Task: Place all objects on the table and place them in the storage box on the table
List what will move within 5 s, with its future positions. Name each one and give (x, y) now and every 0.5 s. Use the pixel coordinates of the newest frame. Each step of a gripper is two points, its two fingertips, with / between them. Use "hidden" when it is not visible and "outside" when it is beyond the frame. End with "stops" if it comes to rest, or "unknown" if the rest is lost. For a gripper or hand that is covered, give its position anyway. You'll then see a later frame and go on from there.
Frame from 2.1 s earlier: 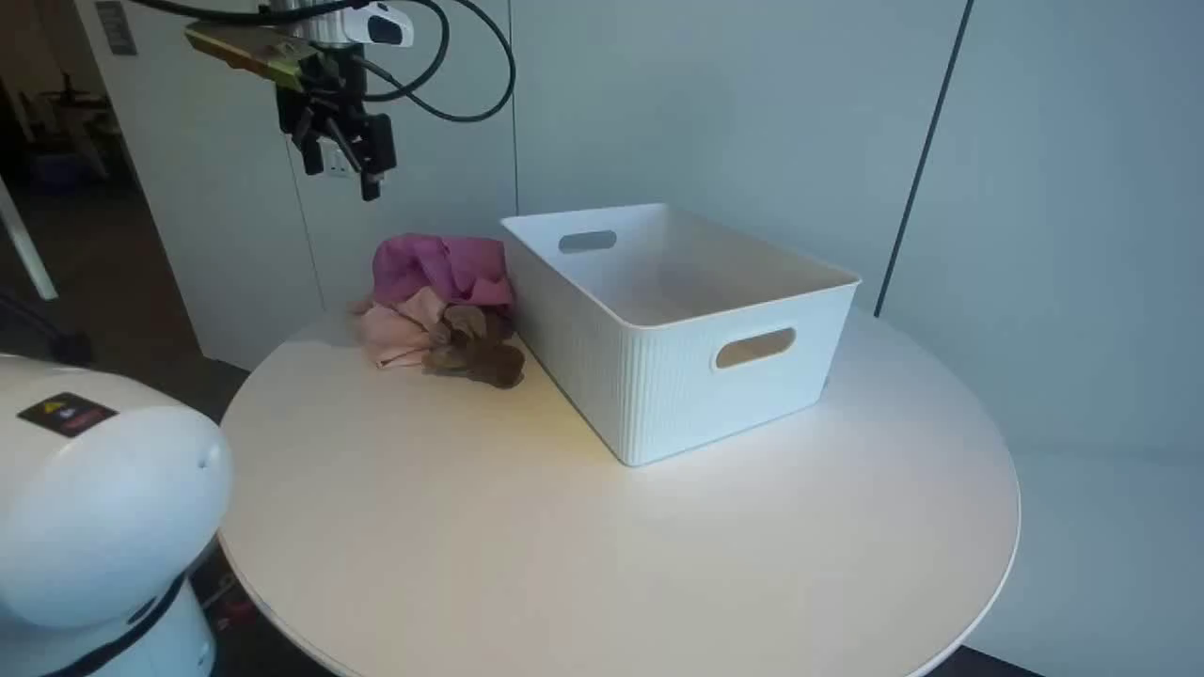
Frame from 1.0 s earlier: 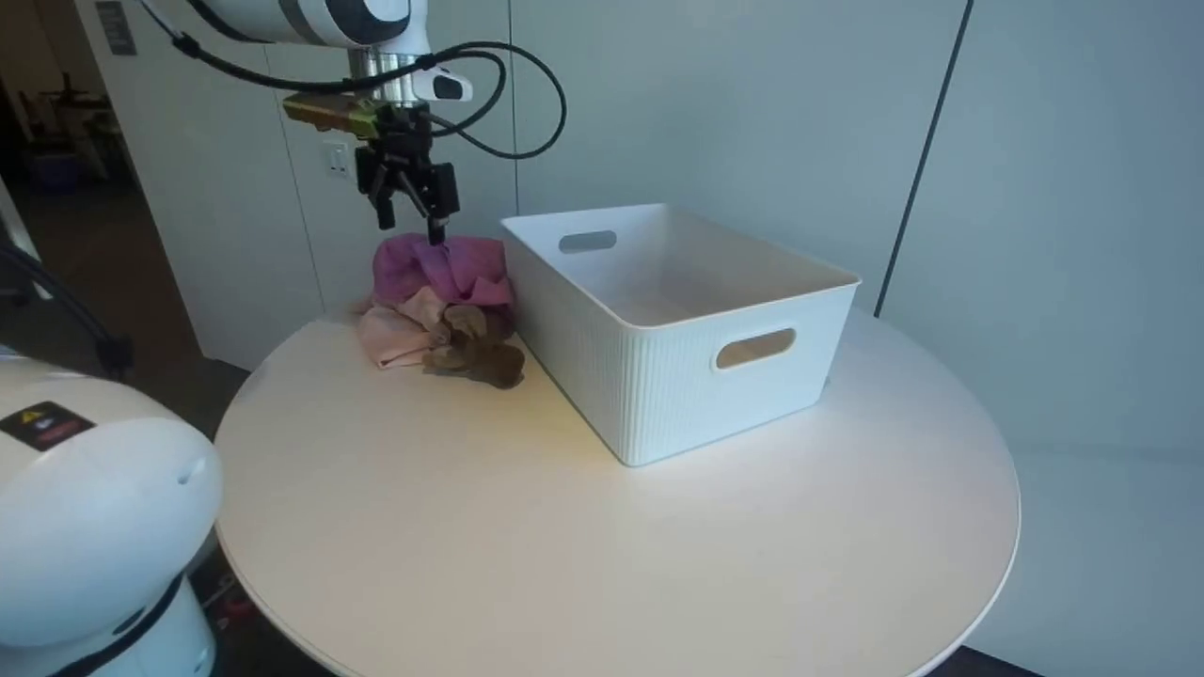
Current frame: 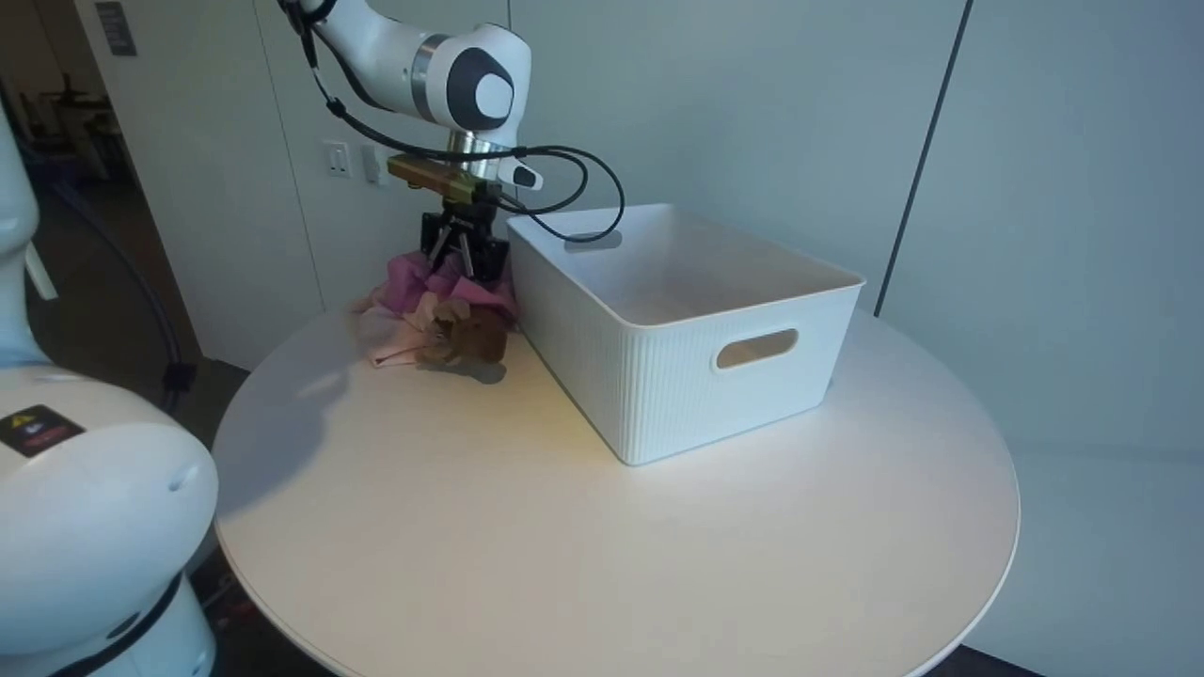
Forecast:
magenta cloth: (446, 284) (449, 273) (436, 194) (534, 150) (632, 106) (663, 186) (651, 297) stops
peach cloth: (412, 325) (408, 318) (406, 271) (508, 243) (609, 214) (636, 256) (613, 305) stops
gripper: (468, 301)/(436, 287) (451, 290)/(441, 286) (432, 203)/(422, 200) (446, 107)/(436, 108) (603, 101)/(593, 104) (646, 209)/(639, 210) (613, 222)/(592, 214) (497, 136)/(459, 123) (480, 219)/(439, 200) (489, 279)/(446, 261) (487, 301)/(450, 287)

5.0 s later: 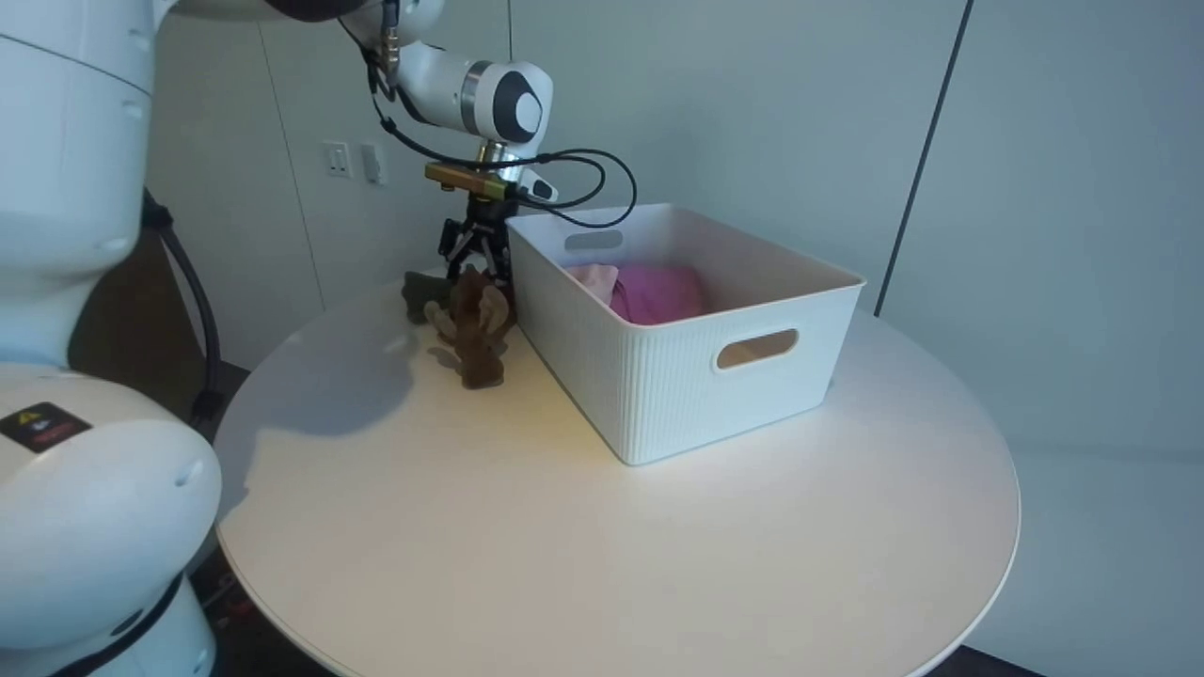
red plush radish with green leaves: (465, 292) (467, 292) (472, 284) (486, 270) (507, 254) (522, 237) (523, 229) (525, 229) stops
gripper: (487, 301)/(450, 287) (477, 291)/(465, 287) (477, 283)/(475, 282) (502, 213)/(500, 212) (527, 137)/(525, 137) (527, 240)/(523, 239) (538, 245)/(521, 236) (504, 151)/(480, 148) (462, 212)/(437, 196) (456, 294)/(434, 277) (472, 311)/(451, 303)

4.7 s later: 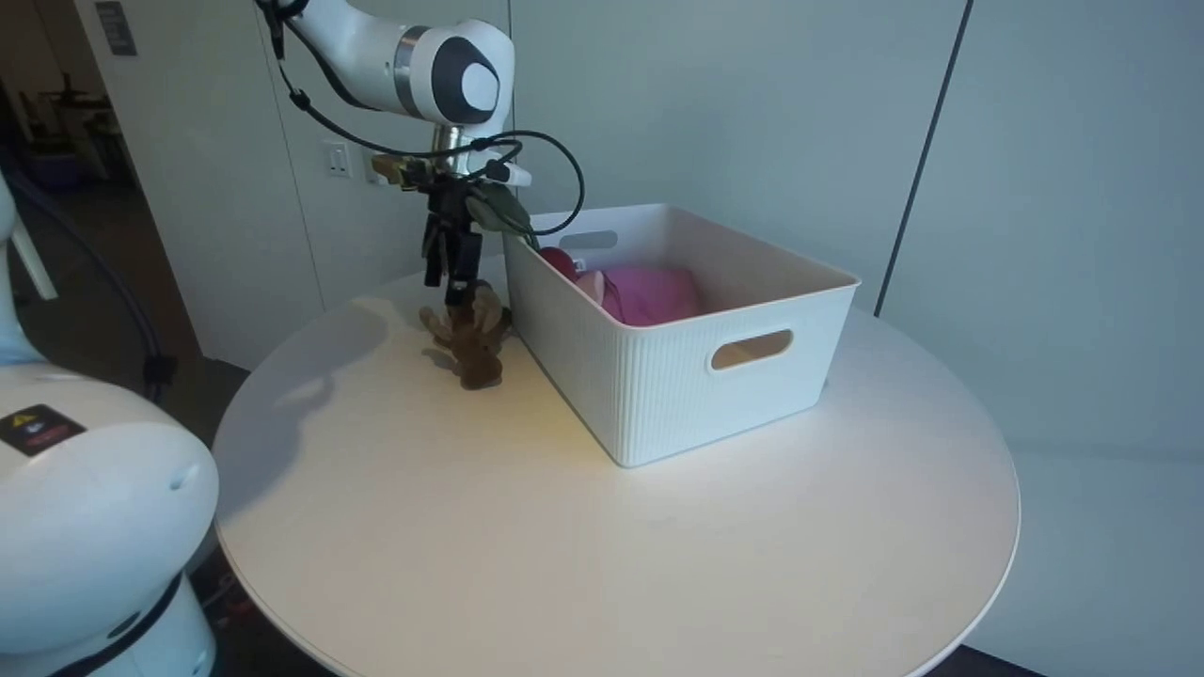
magenta cloth: (645, 299) (645, 299) (648, 299) (654, 298) (666, 296) (675, 295) (675, 295) (675, 295) (681, 292) stops
peach cloth: (608, 308) (608, 308) (611, 308) (618, 308) (630, 308) (637, 307) (638, 307) (638, 307) (643, 306) stops
brown plush moose: (468, 329) (479, 333) (494, 336) (508, 337) (520, 331) (527, 324) (527, 323) (529, 325) (525, 314) (519, 303) (487, 304)
red plush radish with green leaves: (529, 235) (533, 237) (538, 240) (547, 245) (560, 246) (568, 243) (568, 243) (573, 239) (581, 240) stops
white storage box: (672, 327) (672, 327) (675, 327) (682, 327) (694, 327) (701, 325) (702, 325) (702, 325) (706, 323) stops
gripper: (453, 304)/(432, 286) (474, 312)/(455, 308) (469, 311)/(461, 310) (504, 330)/(490, 340) (512, 326)/(501, 331) (512, 316)/(511, 316) (512, 311)/(502, 314) (541, 276)/(520, 301) (546, 285)/(517, 289) (543, 277)/(518, 267) (493, 280)/(487, 276)

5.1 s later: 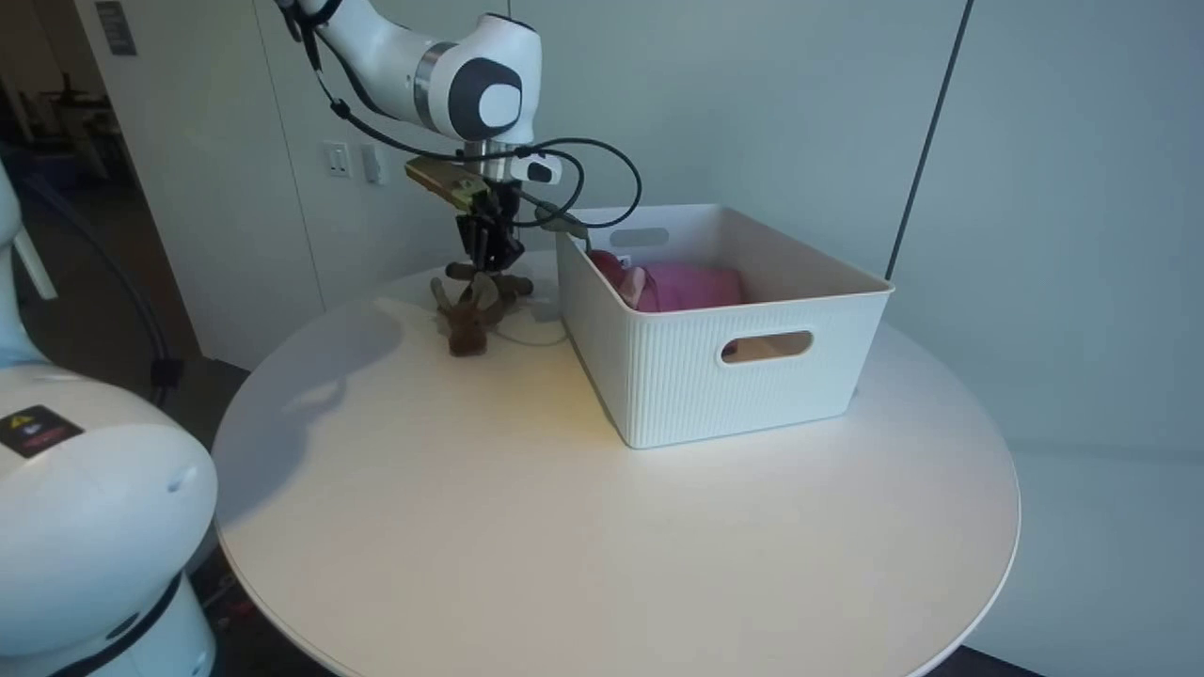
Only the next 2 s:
brown plush moose: (478, 305) (475, 284) (500, 186) (568, 127) (685, 160)
red plush radish with green leaves: (585, 246) (599, 254) (615, 278) stops
gripper: (485, 288)/(481, 285) (493, 270)/(489, 269) (485, 148)/(481, 148) (595, 74)/(591, 78) (689, 126)/(685, 129)

